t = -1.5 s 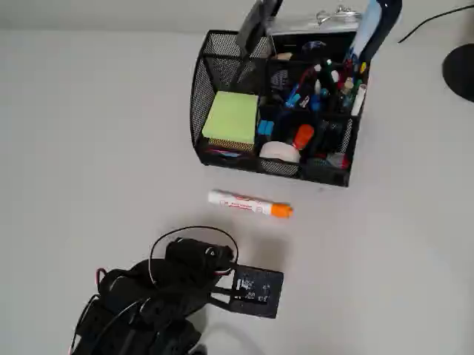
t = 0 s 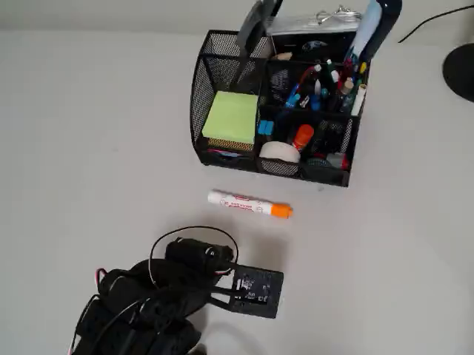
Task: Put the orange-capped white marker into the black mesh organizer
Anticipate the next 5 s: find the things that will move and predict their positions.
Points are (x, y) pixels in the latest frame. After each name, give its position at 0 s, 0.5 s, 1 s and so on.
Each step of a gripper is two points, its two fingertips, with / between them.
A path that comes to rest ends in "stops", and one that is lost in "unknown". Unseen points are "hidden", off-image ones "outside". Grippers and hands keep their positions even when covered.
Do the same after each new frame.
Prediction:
orange-capped white marker: (250, 204) (250, 204) (250, 204) (250, 204) (249, 208) (245, 220) (237, 237) (235, 243) (236, 236) (238, 229) (239, 231)
gripper: (230, 263)/(230, 263) (230, 263)/(231, 259) (229, 238)/(237, 204) (245, 225)/(259, 200) (250, 225)/(255, 215) (248, 211)/(249, 207) (228, 212)/(235, 198) (221, 260)/(241, 229) (235, 253)/(254, 220) (239, 254)/(256, 223) (248, 245)/(252, 238)

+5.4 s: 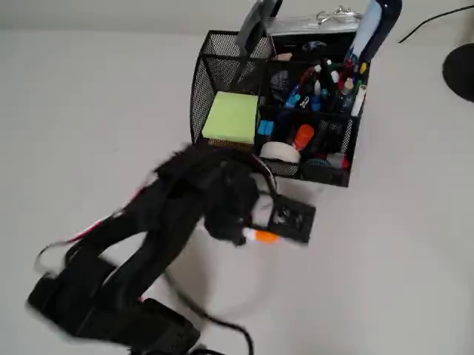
orange-capped white marker: (237, 230) (250, 121) (271, 78) (278, 87) (279, 93) (275, 97) (270, 101) stops
gripper: (243, 239)/(247, 231) (269, 124)/(266, 113) (307, 49)/(299, 39) (316, 60)/(309, 52) (314, 85)/(287, 56) (298, 116)/(276, 74) (243, 169)/(244, 166) (215, 241)/(215, 241) (221, 259)/(221, 259) stops

